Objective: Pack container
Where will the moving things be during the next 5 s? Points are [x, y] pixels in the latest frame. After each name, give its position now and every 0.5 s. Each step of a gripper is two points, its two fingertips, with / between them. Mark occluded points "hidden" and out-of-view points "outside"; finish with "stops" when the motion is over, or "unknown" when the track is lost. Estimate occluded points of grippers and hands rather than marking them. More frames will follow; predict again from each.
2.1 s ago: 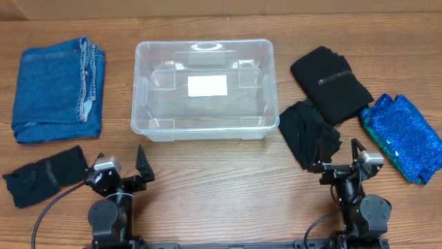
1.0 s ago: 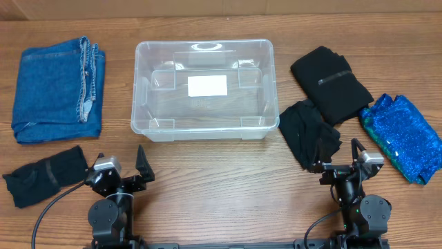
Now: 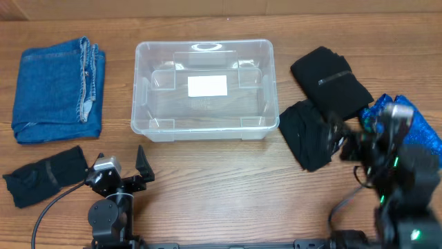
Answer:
blue sequined garment: [403, 138] [403, 138] [403, 138] [403, 138] [403, 138] [402, 137] [399, 129] [400, 87] [323, 49] [229, 58] [196, 74]
robot's right gripper: [332, 114]/[371, 116] [330, 79]/[366, 89] [417, 117]/[432, 150] [439, 133]/outside [422, 150]/[432, 180] [413, 142]/[425, 167] [412, 149]/[412, 150] [431, 92]/[432, 92] [344, 26]/[345, 26] [221, 45]/[221, 45] [195, 64]/[195, 64]

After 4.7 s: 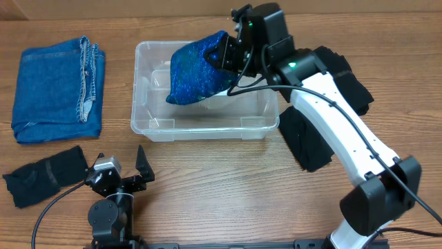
blue sequined garment: [202, 69] [193, 77] [190, 82] [189, 86] [193, 89] stops
robot's right gripper: [208, 56]/[208, 56] [192, 67]/[192, 67] [178, 73]/[179, 73] [191, 79]/[204, 78] [207, 90]/[226, 87] [200, 71]/[232, 66] [356, 40]/[386, 65] [365, 85]/[381, 114] [341, 94]/[354, 118] [341, 102]/[353, 122] [342, 106]/[344, 109]

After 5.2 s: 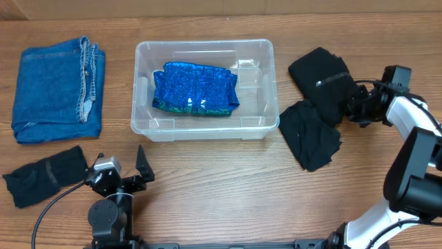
large folded black garment: [326, 85] [326, 71] [305, 43] [240, 73] [206, 95] [186, 104] [188, 99] [189, 103] [190, 106] [195, 108] [201, 107]
robot's right gripper: [340, 106]/[342, 109] [354, 71]/[356, 73] [325, 41]/[328, 42] [250, 82]/[253, 81] [225, 103]/[227, 102] [194, 104]/[196, 104] [204, 98]/[206, 97] [190, 108]/[192, 108] [200, 112]/[211, 109] [223, 116]/[242, 109] [221, 99]/[249, 89]

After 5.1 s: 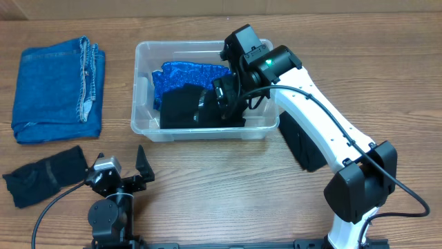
robot's right gripper: [218, 100]/[245, 91] [214, 122]/[214, 121] [212, 124]/[212, 124] [219, 107]/[220, 107] [255, 95]/[257, 95] [249, 102]/[251, 102] [222, 118]/[223, 118] [247, 105]/[252, 103] [252, 89]/[259, 85] [292, 55]/[327, 62] [326, 101]/[358, 112]

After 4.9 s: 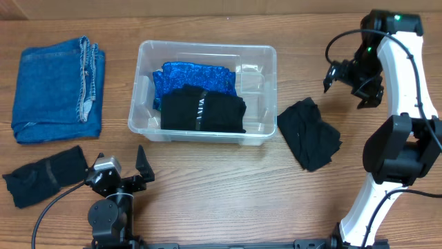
crumpled black garment: [309, 134] [309, 134] [313, 128] [329, 95] [326, 63] [286, 73] [261, 82] [258, 88] [251, 93] stops
robot's right gripper: [327, 95]/[360, 108] [312, 121]/[339, 122] [317, 129]/[318, 129] [335, 89]/[335, 89] [330, 50]/[331, 50] [267, 60]/[268, 60] [260, 69]/[261, 70] [252, 73]/[268, 77] [243, 77]/[264, 79] [340, 35]/[376, 55] [440, 60]/outside

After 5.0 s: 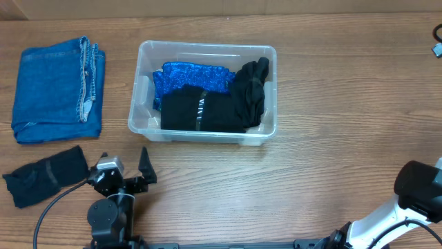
narrow banded black garment: [46, 176] [46, 176] [46, 176] [46, 176] [46, 176] [47, 176] [50, 175] [60, 141] [81, 97] [150, 50] [224, 48]
robot's left gripper: [107, 154]/[143, 148] [97, 167]/[136, 154] [98, 180]/[119, 145] [74, 199]/[75, 165] [78, 182]/[96, 153] [60, 181]/[87, 157] [67, 178]/[90, 162] [79, 158]/[79, 158] [73, 88]/[73, 88] [168, 33]/[168, 33] [226, 39]/[226, 39]

